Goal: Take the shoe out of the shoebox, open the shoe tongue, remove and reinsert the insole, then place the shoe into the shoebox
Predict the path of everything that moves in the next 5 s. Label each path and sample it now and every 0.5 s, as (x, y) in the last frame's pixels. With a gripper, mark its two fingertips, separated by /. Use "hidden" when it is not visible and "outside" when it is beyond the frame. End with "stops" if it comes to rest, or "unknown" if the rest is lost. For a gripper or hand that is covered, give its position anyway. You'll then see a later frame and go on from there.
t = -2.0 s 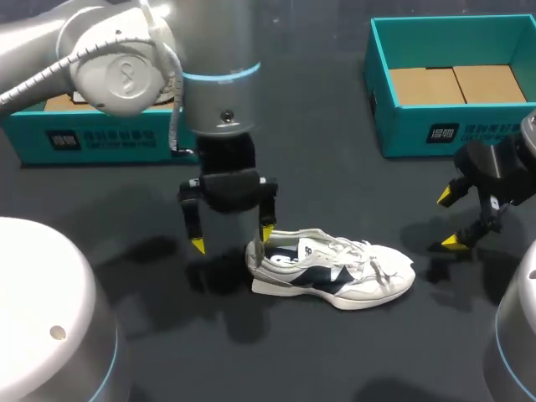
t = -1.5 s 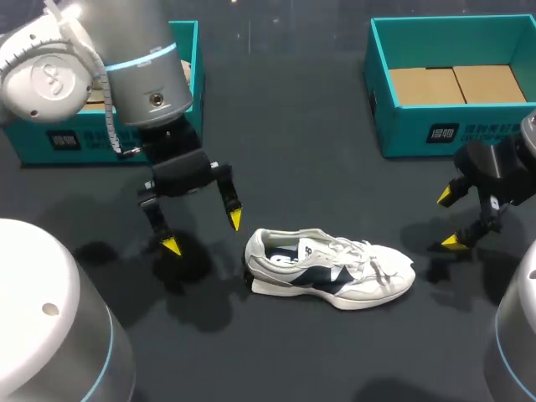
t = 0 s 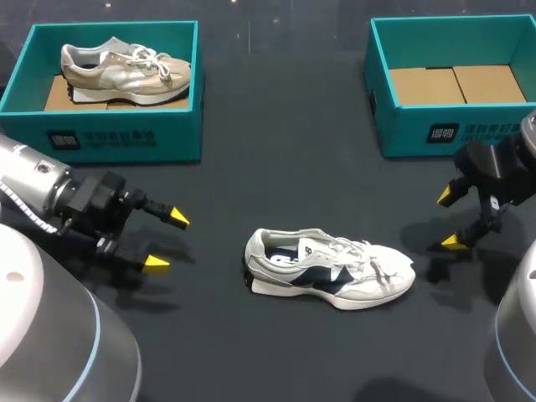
robot's left gripper: (186, 230)/(169, 267) (184, 225)/(172, 261) (191, 232)/(180, 269) (212, 234)/(203, 272) (214, 236)/(205, 273) (230, 239)/(223, 276) (245, 243)/(240, 280) (253, 246)/(249, 280) (263, 247)/(259, 283) (274, 248)/(268, 286) (283, 250)/(279, 288)

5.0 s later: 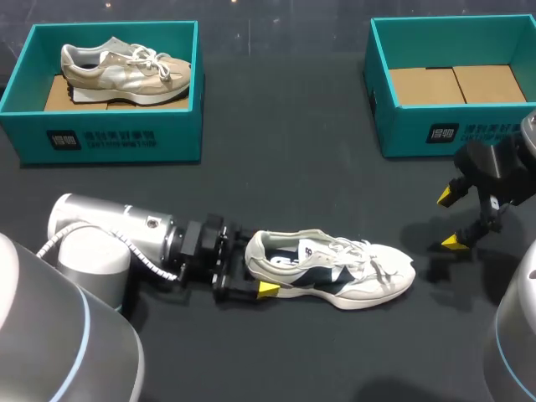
robot's right gripper: (445, 247)/(441, 210) (445, 247)/(441, 210) (445, 247)/(441, 210) (445, 247)/(441, 210) (445, 247)/(441, 210) (419, 233)/(434, 204) (389, 238)/(427, 217) (333, 233)/(383, 223) (301, 231)/(353, 220) (287, 245)/(337, 232) (290, 243)/(338, 230)

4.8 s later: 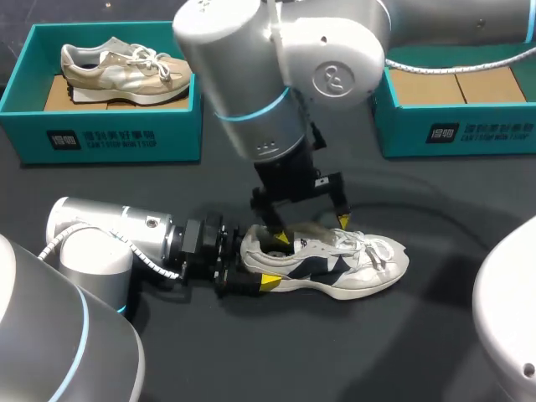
robot's right gripper: (289, 241)/(338, 228) (290, 243)/(337, 232) (286, 246)/(330, 234) (297, 247)/(326, 237) (306, 253)/(334, 242) (323, 245)/(346, 236) (323, 246)/(335, 241) (346, 238)/(347, 237) (363, 238)/(364, 238) (380, 244)/(381, 243) (383, 246)/(396, 243)

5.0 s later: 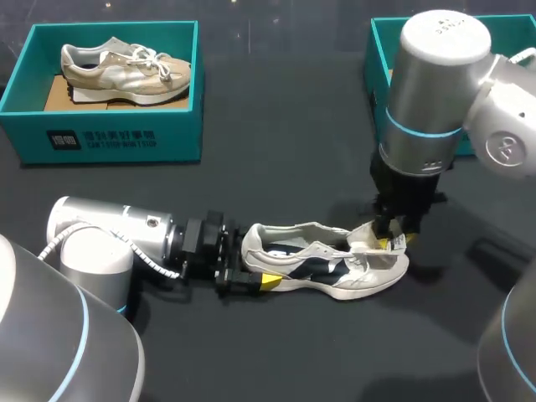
robot's right gripper: (383, 246)/(396, 243) (387, 253)/(424, 246) (384, 233)/(419, 220) (357, 193)/(369, 181) (315, 175)/(315, 175) (305, 200)/(305, 200) (297, 208)/(297, 208) (288, 225)/(288, 225) (289, 237)/(289, 237) (298, 245)/(298, 245) (316, 251)/(316, 250)

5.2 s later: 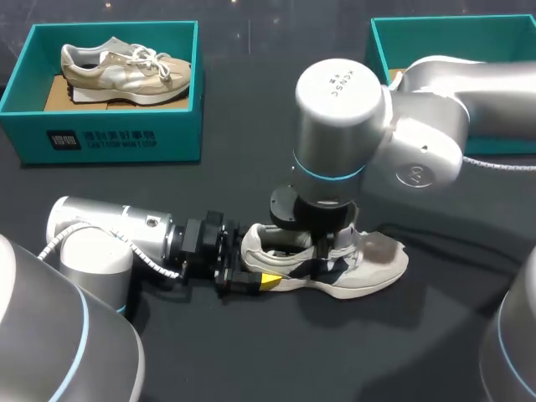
black insole with white logo: (323, 265) (323, 265) (323, 265) (324, 265) (327, 261) (324, 255) (319, 249) (304, 245) (298, 241) stops
robot's right gripper: (318, 255)/(318, 247) (315, 263)/(316, 250) (315, 268)/(316, 259) (314, 267)/(314, 266) (319, 260)/(319, 259) (326, 250)/(326, 249) (320, 236)/(320, 235) (300, 231)/(300, 230) (288, 232)/(283, 216) (287, 229)/(282, 209) (289, 236)/(281, 200)

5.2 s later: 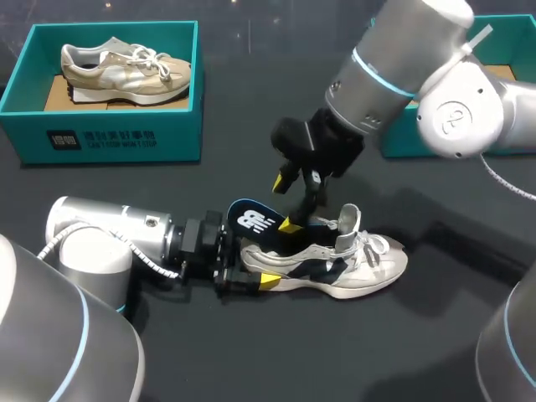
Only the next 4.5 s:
black insole with white logo: (298, 240) (298, 240) (298, 240) (298, 240) (293, 235) (284, 225) (276, 216) (264, 187) (277, 178) (306, 191)
robot's right gripper: (283, 232)/(277, 198) (290, 228)/(287, 210) (285, 233)/(284, 218) (279, 240)/(278, 230) (275, 242)/(274, 234) (265, 232)/(265, 231) (251, 215)/(250, 213) (229, 178)/(229, 176) (255, 167)/(255, 166) (290, 174)/(289, 173)

